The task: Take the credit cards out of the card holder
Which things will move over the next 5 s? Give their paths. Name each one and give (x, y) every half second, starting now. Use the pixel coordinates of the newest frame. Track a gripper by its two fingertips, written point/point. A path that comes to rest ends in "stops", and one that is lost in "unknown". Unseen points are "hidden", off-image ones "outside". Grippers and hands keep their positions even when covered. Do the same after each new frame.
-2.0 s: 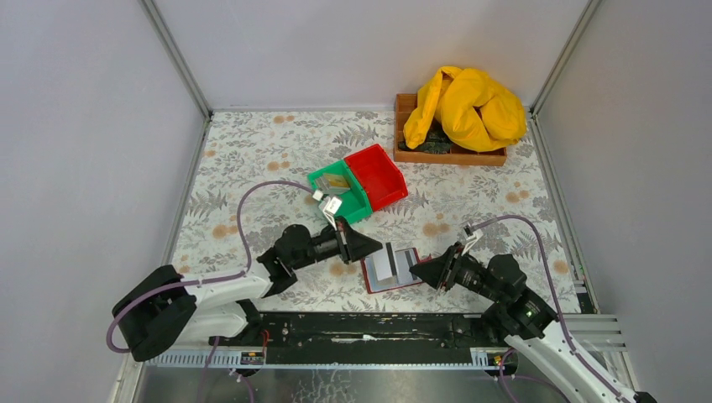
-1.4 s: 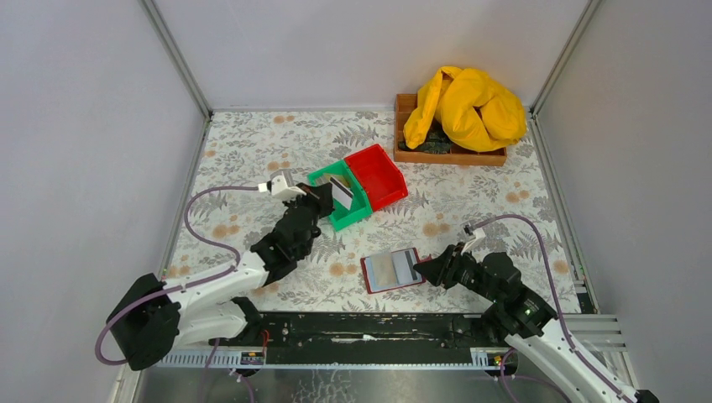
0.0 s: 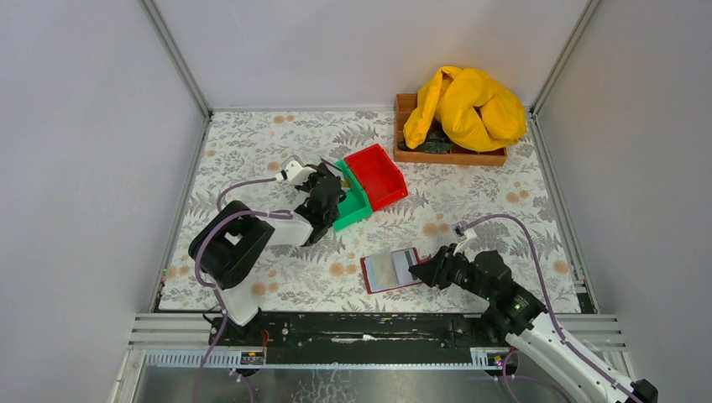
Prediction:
grey card with black stripe: (332, 168) (335, 174) hidden hidden hidden hidden hidden hidden (335, 183) stops
robot's left gripper: (319, 162)/(319, 162) (322, 165)/(322, 165) (323, 171)/(325, 169) (329, 168)/(330, 168) (346, 184)/(346, 184) (343, 192)/(343, 192) (337, 191)/(337, 191) (335, 187)/(335, 187) (353, 220)/(378, 217) (379, 241)/(393, 241) (396, 254)/(396, 254)

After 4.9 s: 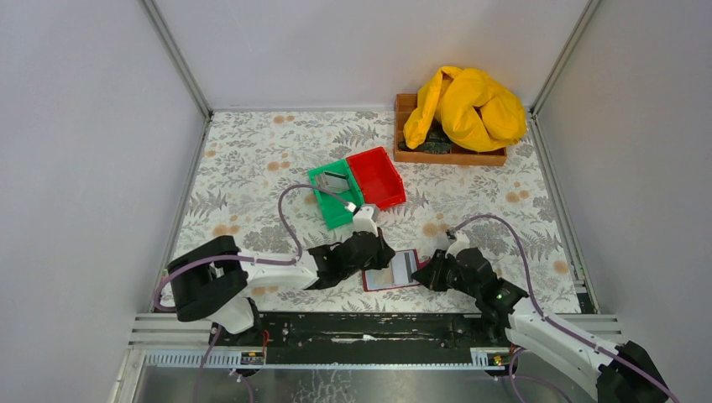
robot's left gripper: (393, 253)/(393, 253) (398, 267)/(398, 267) (395, 271)/(395, 271) (391, 272)/(392, 272) (395, 271)/(399, 271) (396, 272)/(401, 272) (397, 270)/(401, 270) (395, 270)/(400, 269) (388, 276)/(393, 274) stops

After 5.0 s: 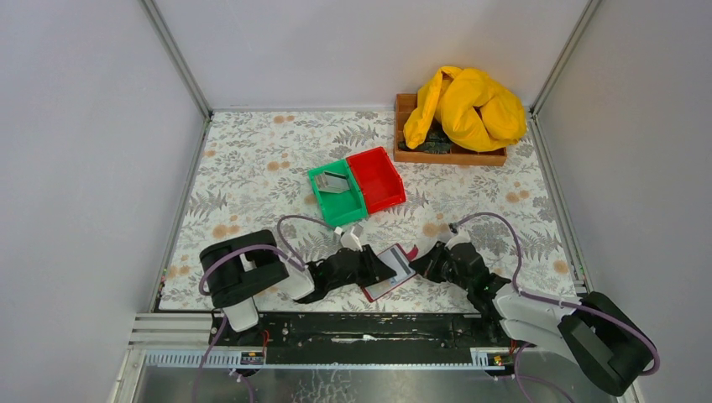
red card holder: (387, 273) (386, 271) (387, 266) (390, 262) (394, 260) (397, 258) (401, 255) (400, 261) (397, 266) (395, 267) (392, 268)
robot's left gripper: (391, 275)/(395, 274) (387, 273)/(392, 271) (386, 270)/(391, 268) (389, 263)/(393, 261) (390, 264)/(394, 262) (391, 263)/(394, 261) (400, 261)/(403, 260) (398, 266)/(401, 265) (396, 270)/(399, 269) (394, 272)/(398, 271) (390, 267)/(393, 266)
robot's right gripper: (410, 263)/(410, 263) (405, 267)/(405, 267) (404, 266)/(404, 266) (406, 277)/(406, 277) (407, 277)/(407, 277) (408, 278)/(408, 278) (408, 278)/(408, 278) (413, 280)/(413, 280) stops

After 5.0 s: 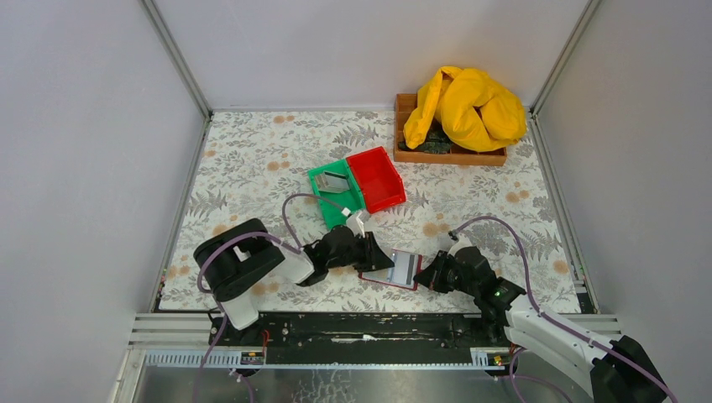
robot's left gripper: (390, 264)/(394, 264) (391, 264)/(395, 264) (396, 265)/(402, 265) (397, 266)/(402, 265) (401, 263)/(405, 262) (408, 267)/(412, 266) (409, 266)/(413, 266) (407, 265)/(411, 265) (402, 272)/(406, 271) stops

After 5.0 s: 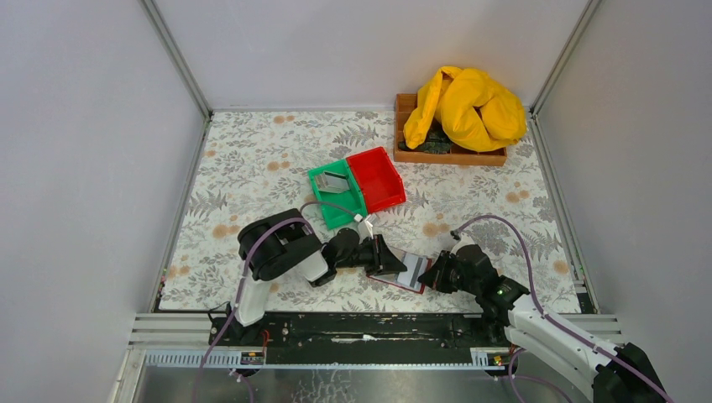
red card holder: (400, 269) (405, 266) (406, 265) (404, 272) (400, 285) stops
robot's left gripper: (404, 270)/(408, 269) (408, 266)/(410, 264) (408, 268)/(411, 268) (404, 274)/(406, 273) (402, 298)/(403, 298) (400, 297)/(402, 296) (398, 282)/(399, 281) (402, 288)/(403, 288) (401, 283)/(403, 282) (394, 259)/(397, 259) (351, 234)/(373, 235)
robot's right gripper: (418, 277)/(418, 277) (418, 277)/(418, 277) (419, 278)/(419, 278) (419, 278)/(419, 278) (419, 273)/(419, 273) (418, 271)/(418, 271) (419, 271)/(419, 271) (420, 272)/(420, 272) (417, 262)/(424, 261) (413, 283)/(413, 283) (412, 304)/(412, 304)

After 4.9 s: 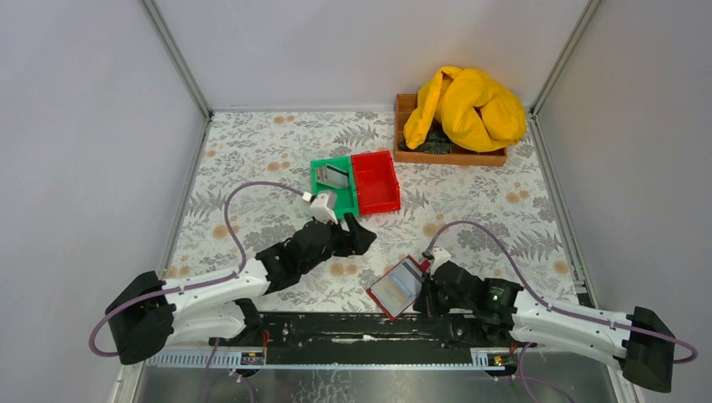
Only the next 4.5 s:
robot's left gripper: (355, 235)/(376, 236) (338, 239)/(361, 240) (358, 250)/(363, 250) (386, 262)/(393, 262) (398, 277)/(399, 277) stops
robot's right gripper: (413, 305)/(413, 305) (399, 296)/(399, 296) (404, 260)/(411, 258) (423, 251)/(423, 251) (419, 259)/(419, 259) stops

